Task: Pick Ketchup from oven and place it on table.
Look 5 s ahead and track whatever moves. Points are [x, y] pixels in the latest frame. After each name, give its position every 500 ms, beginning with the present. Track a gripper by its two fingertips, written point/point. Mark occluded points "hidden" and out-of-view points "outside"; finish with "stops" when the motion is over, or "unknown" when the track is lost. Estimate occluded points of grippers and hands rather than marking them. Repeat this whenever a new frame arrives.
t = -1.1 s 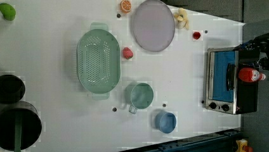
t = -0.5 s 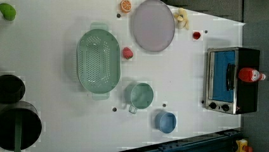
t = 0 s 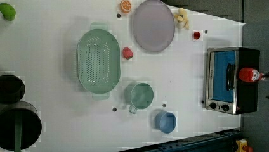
red ketchup bottle: [251, 75] [253, 74] [254, 73] [257, 72] [261, 66] [263, 57] [247, 42] [211, 56] [186, 73] [179, 72] [179, 72]
black robot gripper: [261, 76]/[268, 90] [258, 74]/[265, 88] [255, 71]/[261, 85] [252, 69]/[258, 83] [258, 63]/[263, 78] [260, 56]/[266, 72] [241, 47]/[250, 63] [204, 61]/[214, 74] [181, 77]/[190, 88] [183, 64]/[193, 78] [214, 51]/[224, 70]

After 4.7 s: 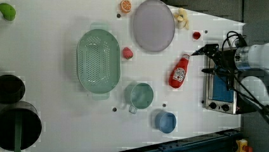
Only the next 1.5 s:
black robot gripper: [191, 55]/[202, 71] [232, 48]/[241, 69] [247, 51]/[258, 72] [243, 55]/[255, 75]

